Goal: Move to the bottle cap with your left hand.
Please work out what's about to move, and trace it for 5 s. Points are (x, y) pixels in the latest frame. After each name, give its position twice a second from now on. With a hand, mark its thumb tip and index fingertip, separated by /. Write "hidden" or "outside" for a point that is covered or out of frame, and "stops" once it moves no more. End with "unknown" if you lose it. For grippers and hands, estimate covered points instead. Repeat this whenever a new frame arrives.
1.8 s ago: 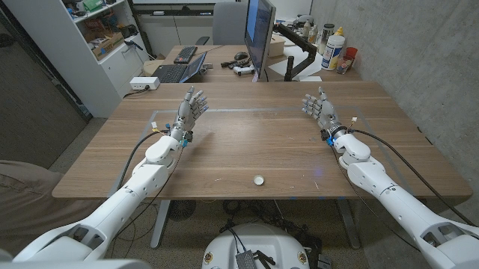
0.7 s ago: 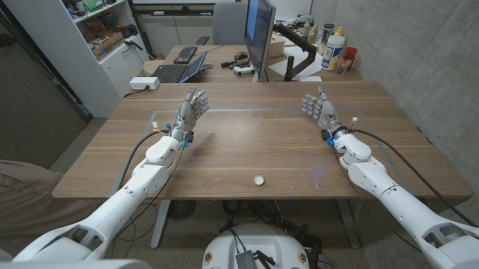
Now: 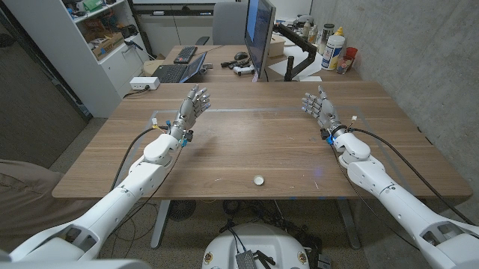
left robot hand: (198, 85)/(206, 89) (202, 85)/(210, 89) (207, 85)/(214, 88) (214, 87)/(219, 88) (222, 90)/(224, 89) (226, 92)/(226, 88) (233, 97)/(233, 91) (240, 102)/(241, 96) (245, 106)/(247, 99) (249, 110)/(252, 102) (253, 114)/(257, 105)

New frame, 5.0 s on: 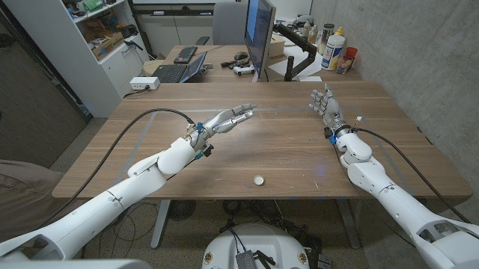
left robot hand: (253, 114)/(257, 105) (258, 119)/(261, 110) (263, 125)/(266, 115) (267, 130)/(270, 119) (269, 134)/(273, 121) (271, 137)/(275, 123) (272, 142)/(279, 127) (273, 148)/(280, 132) (273, 156)/(281, 137) (273, 164)/(281, 143) (274, 172)/(282, 148)

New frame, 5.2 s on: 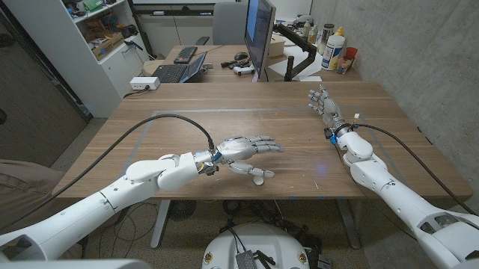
left robot hand: (274, 175)/(283, 150) (274, 181)/(285, 156) (273, 187)/(286, 162) (270, 192)/(285, 166) (268, 197)/(285, 170) (267, 199)/(282, 172) (265, 201)/(281, 174) (264, 202)/(280, 176) stops

